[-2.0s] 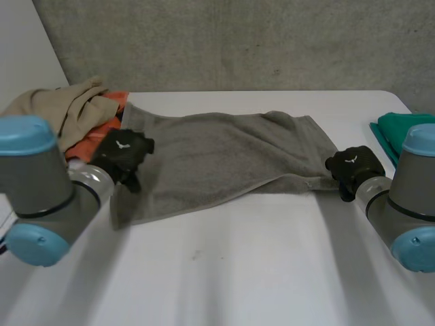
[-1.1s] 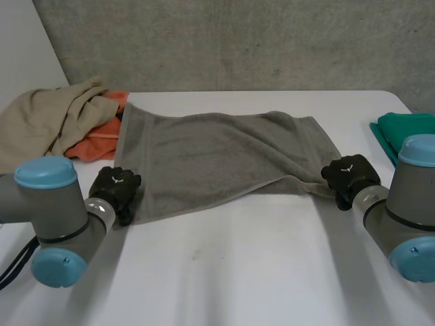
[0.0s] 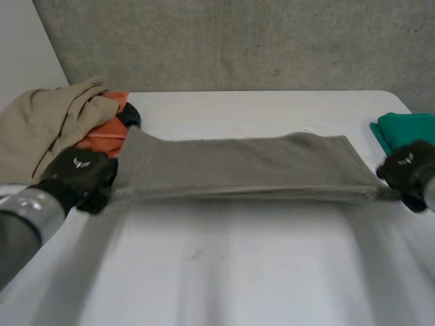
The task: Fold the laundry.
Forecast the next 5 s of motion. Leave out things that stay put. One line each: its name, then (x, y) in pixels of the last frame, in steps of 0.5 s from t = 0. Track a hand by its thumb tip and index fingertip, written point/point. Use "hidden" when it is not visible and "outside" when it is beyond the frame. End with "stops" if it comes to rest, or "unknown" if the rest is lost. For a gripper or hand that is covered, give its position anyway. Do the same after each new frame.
grey towel: (245, 170) (247, 177) (248, 183) (258, 185) (294, 194) (278, 194) (258, 196) (241, 198) (241, 198) (241, 198) (239, 193)
left robot hand: (99, 208)/(114, 181) (129, 184)/(143, 143) (153, 170)/(166, 116) (151, 190)/(167, 129) (151, 185)/(165, 119) (166, 194)/(184, 127) (180, 191)/(198, 123) (192, 176)/(209, 106) (206, 168)/(227, 97) (226, 174)/(258, 101) (242, 189)/(288, 114)
right robot hand: (409, 206)/(381, 175) (381, 170)/(364, 138) (366, 154)/(357, 124) (399, 196)/(385, 173) (407, 159)/(391, 128) (369, 188)/(352, 158) (309, 208)/(285, 170) (260, 209)/(228, 157) (278, 202)/(249, 146) (277, 216)/(252, 161) (258, 231)/(239, 187)

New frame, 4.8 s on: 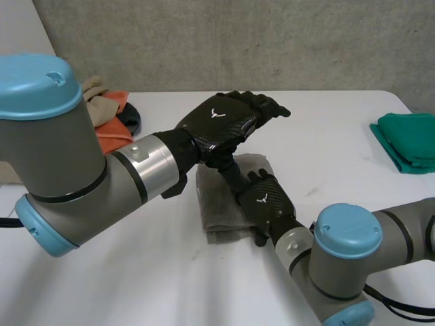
grey towel: (241, 198) (235, 187) (326, 129) (421, 123) (423, 137) stops
khaki shorts: (50, 128) (50, 128) (50, 128) (50, 128) (50, 128) (50, 128) (54, 124) (172, 154) (199, 193) (195, 195) (191, 151)
left robot hand: (243, 190)/(289, 113) (239, 188)/(285, 115) (245, 172)/(289, 93) (254, 170)/(300, 90) (209, 138)/(247, 71) (87, 36)/(102, 0) (57, 122)/(57, 102) (181, 134)/(191, 104) (185, 198)/(205, 129) (181, 228)/(192, 182) (119, 144)/(124, 131)
right robot hand: (260, 243)/(237, 194) (256, 212)/(241, 178) (291, 134)/(278, 103) outside outside (390, 43)/(401, 0) (328, 196)/(296, 143) (349, 175)/(325, 116) (326, 203)/(294, 144) (302, 203)/(274, 163) (290, 196)/(266, 171)

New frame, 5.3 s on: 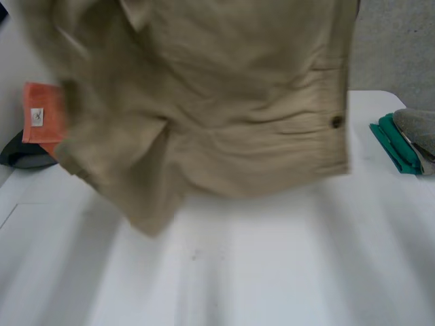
khaki shorts: (190, 92) (223, 190) (227, 199) (228, 200) (231, 197) (255, 206) (248, 60) (239, 158) (250, 201) (248, 173) (248, 173)
left robot hand: (24, 0)/(31, 0) (158, 94)/(158, 80) (146, 94)/(147, 24) (157, 293)/(182, 232) (154, 292)/(172, 259) (170, 207)/(186, 179) (128, 42)/(136, 37) (168, 208)/(181, 182) (174, 201)/(190, 170) (185, 142)/(199, 86) (194, 206)/(217, 146)
right robot hand: outside (304, 101)/(296, 76) (312, 112)/(289, 59) (336, 240)/(302, 196) (342, 228)/(322, 204) (353, 216)/(328, 189) (346, 37)/(334, 33) (321, 189)/(302, 166) (347, 197)/(324, 168) (315, 132)/(301, 83) (326, 219)/(311, 185)

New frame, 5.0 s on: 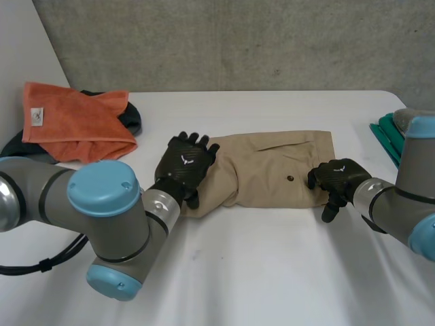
khaki shorts: (248, 173) (255, 175) (258, 174) (252, 187) (250, 191) (250, 191) (248, 188) (260, 159) (352, 100) (415, 139) (413, 137)
left robot hand: (194, 206)/(217, 146) (182, 201)/(203, 140) (173, 195)/(195, 129) (214, 146)/(231, 70) (234, 191)/(251, 130) (221, 196)/(245, 130) (252, 176)/(301, 97) (247, 167)/(294, 88) (251, 141)/(296, 52) (257, 158)/(299, 75) (256, 129)/(300, 61)
right robot hand: (326, 219)/(311, 185) (332, 192)/(322, 167) (262, 189)/(244, 166) (276, 166)/(255, 110) (292, 179)/(269, 130) (301, 190)/(274, 142) (284, 225)/(257, 175) (297, 165)/(283, 135) (381, 67)/(367, 37) outside outside

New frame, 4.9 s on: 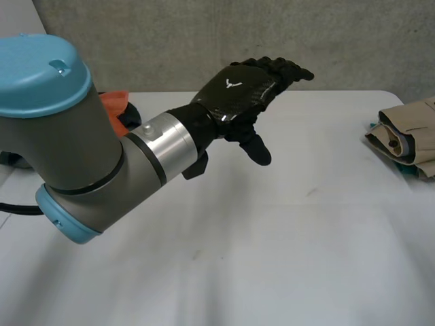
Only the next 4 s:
orange towel: (79, 125) (79, 125) (79, 125) (138, 96) (210, 131) (220, 196) (218, 196) (215, 189) (209, 129)
left robot hand: (266, 162)/(312, 77) (214, 0)/(251, 0) (71, 132)/(80, 81) (119, 56)/(130, 31) (189, 91)/(195, 53) (189, 202)/(201, 147) (190, 190)/(195, 163) (185, 157)/(187, 141) (125, 68)/(118, 49)
right robot hand: outside outside (315, 181)/(295, 152) (329, 187)/(311, 159) (341, 190)/(325, 162) (337, 195)/(320, 167) (310, 180)/(289, 151) (291, 177)/(265, 145) (334, 93)/(317, 65)

